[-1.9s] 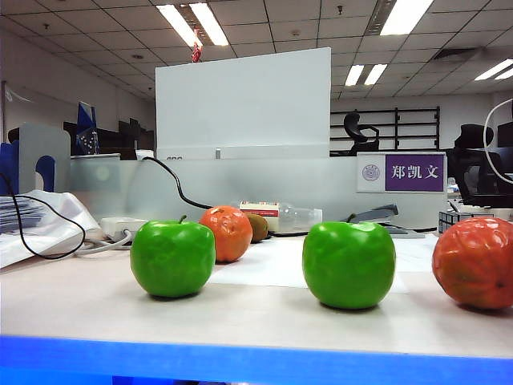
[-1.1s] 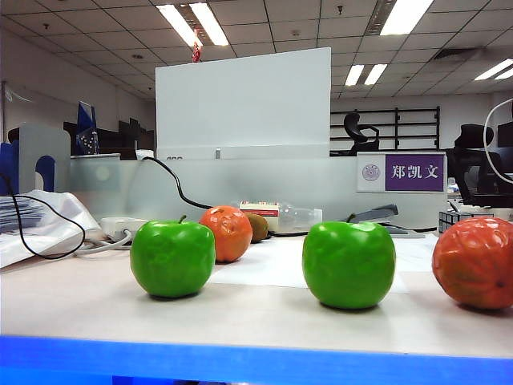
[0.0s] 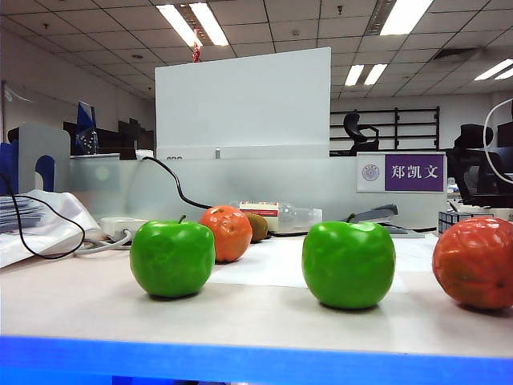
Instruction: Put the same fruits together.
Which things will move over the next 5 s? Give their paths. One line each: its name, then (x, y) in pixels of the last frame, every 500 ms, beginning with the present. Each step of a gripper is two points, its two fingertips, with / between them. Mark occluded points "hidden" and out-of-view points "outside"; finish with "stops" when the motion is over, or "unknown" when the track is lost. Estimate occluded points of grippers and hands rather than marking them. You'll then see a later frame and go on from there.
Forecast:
robot's right gripper: outside outside outside outside outside outside outside outside outside outside (473, 174)/(511, 173)

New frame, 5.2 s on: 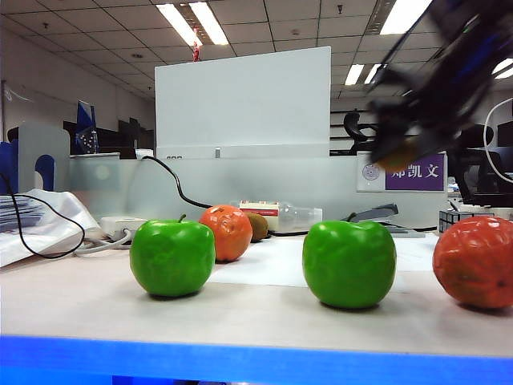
brown kiwi: (395, 153) (320, 193) (285, 196) (289, 207) (293, 226) stops
robot's left gripper: outside outside outside outside outside outside outside outside outside (1, 80)/outside (0, 77)/outside
robot's right gripper: (367, 163)/(394, 166) (307, 210)/(328, 210) (263, 204)/(283, 204) (275, 221)/(296, 217) (277, 233)/(299, 229) (279, 235)/(301, 230) (276, 241)/(312, 234) (301, 199)/(338, 193) (393, 91)/(442, 89) (425, 52)/(491, 67) (448, 104)/outside

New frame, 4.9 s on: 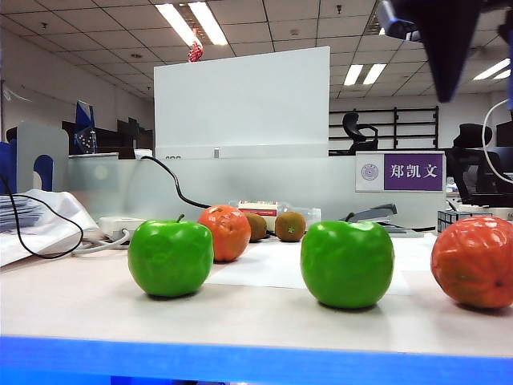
orange tangerine: (479, 263) (479, 263) (479, 263) (479, 263) (477, 263) (473, 263) (468, 263) (466, 263) (481, 251) (406, 202) (344, 211)
robot's left gripper: outside (9, 135)/(9, 133) (13, 106)/(13, 105) (13, 106)/(13, 105) (13, 104)/(13, 103) (13, 104)/(14, 103) (13, 103)/(14, 102) (14, 103)/(14, 102) (14, 103)/(14, 102) (13, 110)/(13, 109) (13, 112)/(13, 111)
robot's right gripper: (444, 100)/(511, 109) (465, 128)/outside (487, 174)/outside (459, 215)/outside (456, 234)/outside (470, 282)/outside (445, 283)/outside (453, 284)/(506, 273) (476, 276)/outside (400, 210)/(442, 202) (328, 223)/(363, 221)

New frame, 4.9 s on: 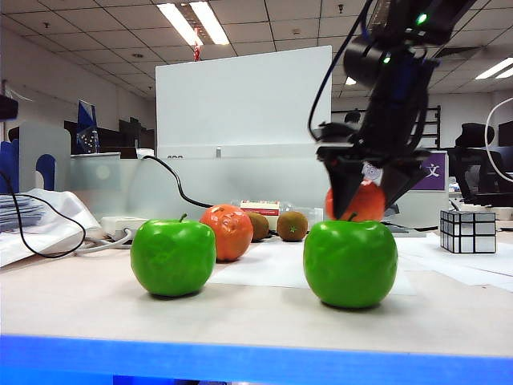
orange tangerine: (355, 207) (317, 218) (296, 212) (283, 220) (282, 233) (281, 233) (279, 232) (305, 230) stops
robot's right gripper: (340, 215)/(376, 213) (301, 229)/(335, 227) (281, 219)/(315, 220) (267, 233)/(301, 235) (265, 240)/(299, 241) (264, 240)/(306, 239) (265, 227)/(309, 225) (297, 184)/(344, 183) (335, 190)/(377, 181) (327, 239)/(370, 217) (321, 259)/(366, 235)

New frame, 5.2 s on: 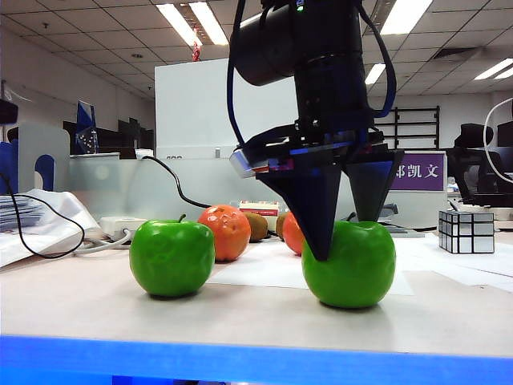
green apple: (349, 265) (345, 264) (315, 260) (292, 258) (264, 258) (261, 257) stops
robot's left gripper: (12, 116)/(13, 116) (12, 116)/(13, 115) (12, 116)/(13, 116) (12, 116)/(13, 116) (12, 116)/(13, 115) (12, 117)/(13, 116) (13, 122)/(13, 121) (13, 125)/(13, 124) (15, 106)/(15, 105) outside outside
robot's right gripper: (320, 261)/(366, 236) (326, 258)/(363, 238) (289, 252)/(331, 237) (258, 248)/(303, 236) (229, 243)/(276, 234) (237, 244)/(284, 233) (229, 245)/(288, 231) (227, 218)/(283, 205) (215, 97)/(272, 102) outside outside

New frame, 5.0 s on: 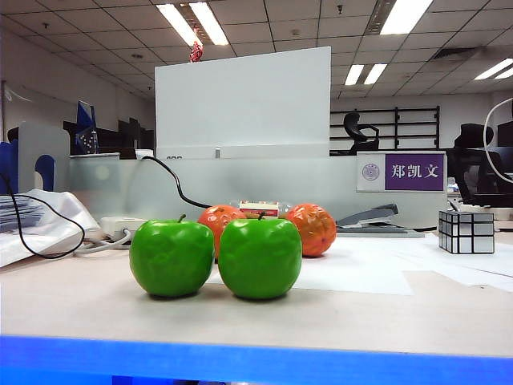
robot's right gripper: outside outside outside (481, 35)/(482, 36) (457, 66)/(459, 66) (460, 72)/(461, 73) (460, 73)/(461, 73) outside outside outside outside

